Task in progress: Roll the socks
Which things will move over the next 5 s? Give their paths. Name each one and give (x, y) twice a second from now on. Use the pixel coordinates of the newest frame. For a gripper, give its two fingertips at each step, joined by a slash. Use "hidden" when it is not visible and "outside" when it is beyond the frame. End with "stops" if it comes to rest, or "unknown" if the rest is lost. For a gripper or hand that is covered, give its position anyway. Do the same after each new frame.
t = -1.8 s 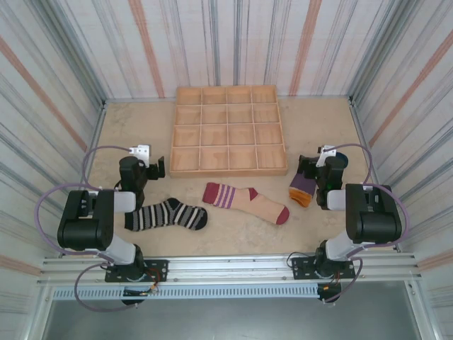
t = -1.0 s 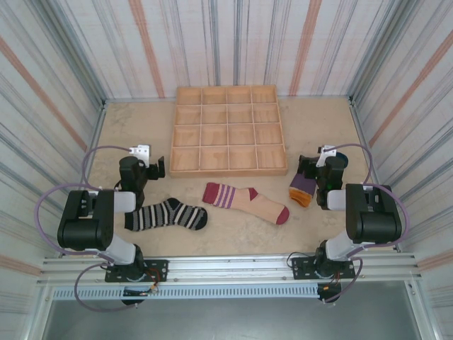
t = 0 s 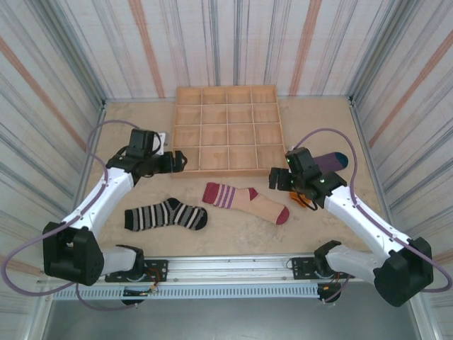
beige sock with maroon toe and purple stripes: (245, 202) (245, 202) (245, 202) (245, 201) (249, 199) (253, 198) (255, 203) (258, 208) (259, 208) (261, 209) (264, 211)
robot's left gripper: (164, 163)/(186, 161) (181, 179)/(197, 177) (197, 185)/(210, 184) (204, 186)/(217, 186) (205, 188)/(217, 187) (214, 192)/(219, 191) (216, 207)/(217, 207) (223, 216)/(224, 216) (225, 217)/(226, 216) (226, 217)/(228, 215) (229, 195)/(243, 190)
robot's right gripper: (270, 177)/(295, 179) (266, 211)/(291, 215) (264, 212)/(286, 220) (257, 211)/(277, 219) (263, 197)/(286, 204) (262, 197)/(284, 199) (251, 207)/(271, 201) (235, 234)/(250, 220) (220, 234)/(233, 220) (228, 225)/(229, 225) (242, 235)/(242, 235)

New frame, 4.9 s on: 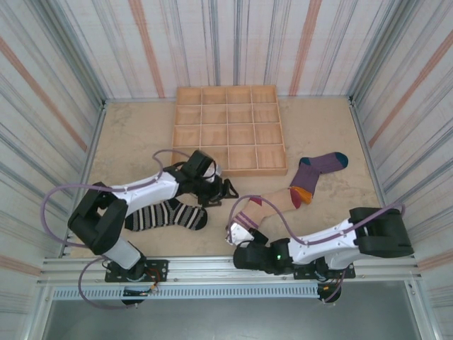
beige sock with maroon toe and purple stripes: (264, 210) (265, 211) (266, 212) (267, 212) (256, 205) (247, 201) (245, 200) (244, 198) stops
robot's left gripper: (222, 204)/(238, 197) (236, 196)/(249, 194) (245, 203)/(256, 201) (251, 207)/(257, 206) (243, 201)/(244, 201) (233, 198)/(233, 197) (224, 196)/(234, 192) (223, 221)/(232, 218) (213, 225)/(221, 219) (214, 221)/(220, 215) (216, 221)/(221, 215)
robot's right gripper: (239, 234)/(239, 234) (251, 233)/(251, 233) (253, 235)/(253, 234) (253, 232)/(253, 232) (248, 227)/(248, 227) (241, 231)/(241, 231) (240, 230)/(240, 229) (234, 224)/(235, 224) stops

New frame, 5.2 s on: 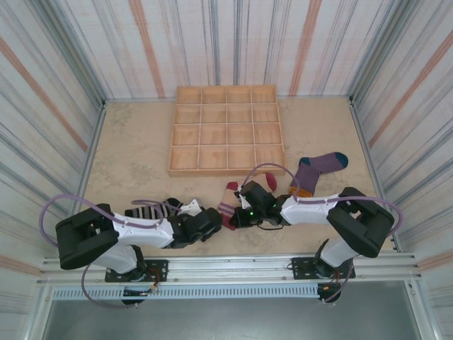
beige sock with maroon toe and purple stripes: (243, 197) (241, 198) (241, 199) (242, 199) (242, 199) (243, 198) (249, 195) (255, 194) stops
robot's left gripper: (218, 220)/(221, 216) (217, 220)/(218, 219) (214, 221)/(215, 220) (215, 222)/(216, 221) (215, 223)/(217, 222) (212, 226)/(219, 220) (210, 222)/(220, 210) (210, 218)/(220, 209) (224, 210)/(232, 204) (229, 209)/(235, 205) (233, 207)/(234, 206)
robot's right gripper: (231, 222)/(232, 222) (231, 221)/(238, 219) (230, 230)/(240, 218) (224, 240)/(230, 227) (221, 234)/(225, 225) (225, 227)/(225, 226) (230, 224)/(230, 224) (237, 215)/(238, 215) (240, 213)/(241, 213) (239, 212)/(240, 212) (241, 210)/(244, 210)

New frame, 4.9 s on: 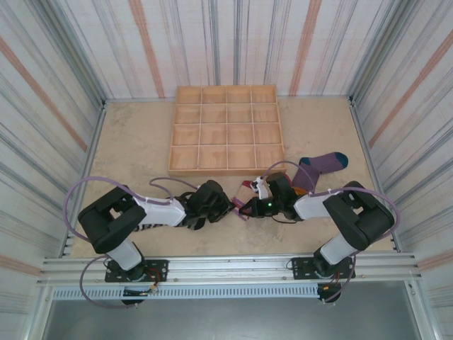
robot's left gripper: (233, 207)/(234, 206) (227, 210)/(228, 209) (224, 211)/(225, 210) (223, 212)/(224, 211) (221, 213)/(223, 211) (214, 211)/(224, 204) (215, 212)/(224, 205) (221, 210)/(229, 205) (227, 202)/(233, 198) (230, 199)/(231, 198) (218, 211)/(219, 210)
robot's right gripper: (240, 211)/(241, 211) (241, 213)/(251, 208) (230, 227)/(238, 215) (225, 225)/(230, 215) (229, 219)/(229, 219) (232, 216)/(232, 216) (235, 211)/(235, 211) (238, 206)/(238, 206) (236, 204)/(236, 204) (236, 204)/(239, 204) (229, 221)/(240, 212)

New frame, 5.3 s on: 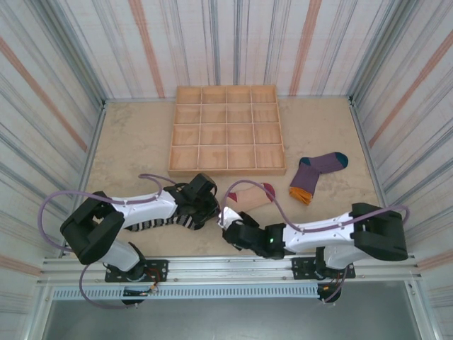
beige sock with maroon toe and purple stripes: (246, 199) (246, 200) (245, 198) (247, 194) (249, 193) (251, 191) (252, 191) (251, 192) (247, 194) (245, 196) (244, 197)
robot's left gripper: (217, 213)/(218, 212) (216, 213)/(217, 212) (215, 213)/(218, 211) (210, 215)/(223, 206) (211, 213)/(223, 205) (214, 204)/(224, 197) (223, 197)/(230, 192) (229, 192)/(230, 191) (222, 200)/(223, 199) (220, 205)/(221, 205) (220, 206)/(221, 205)
robot's right gripper: (225, 228)/(235, 215) (221, 225)/(227, 215) (225, 217)/(226, 216) (229, 212)/(230, 211) (237, 203)/(237, 203) (236, 199)/(236, 200) (236, 198)/(236, 199) (237, 196)/(240, 198) (232, 207)/(243, 203) (221, 220)/(230, 209) (222, 214)/(228, 208)

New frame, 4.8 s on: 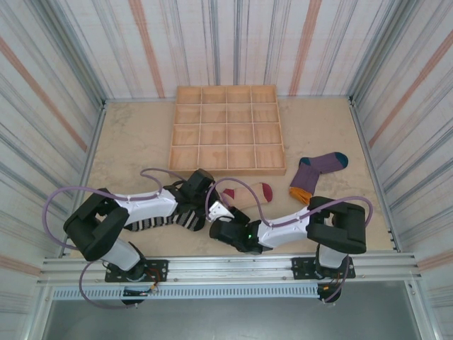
beige sock with maroon toe and purple stripes: (244, 197) (244, 197) (248, 193) (254, 191) (258, 190) (265, 189) (264, 189) (251, 194) (237, 199) (232, 199) (233, 196)
robot's left gripper: (220, 205)/(221, 205) (216, 208)/(221, 204) (209, 208)/(221, 198) (209, 206)/(221, 196) (217, 202)/(227, 193) (230, 194)/(240, 188) (244, 191)/(247, 189) (234, 197)/(235, 196) (215, 209)/(216, 208) stops
robot's right gripper: (222, 217)/(230, 208) (224, 211)/(224, 211) (229, 208)/(229, 207) (237, 202)/(237, 202) (245, 198)/(245, 198) (252, 195)/(252, 195) (252, 195)/(252, 195) (243, 200)/(250, 200) (228, 218)/(241, 208) (217, 223)/(227, 210) (217, 216)/(223, 208)

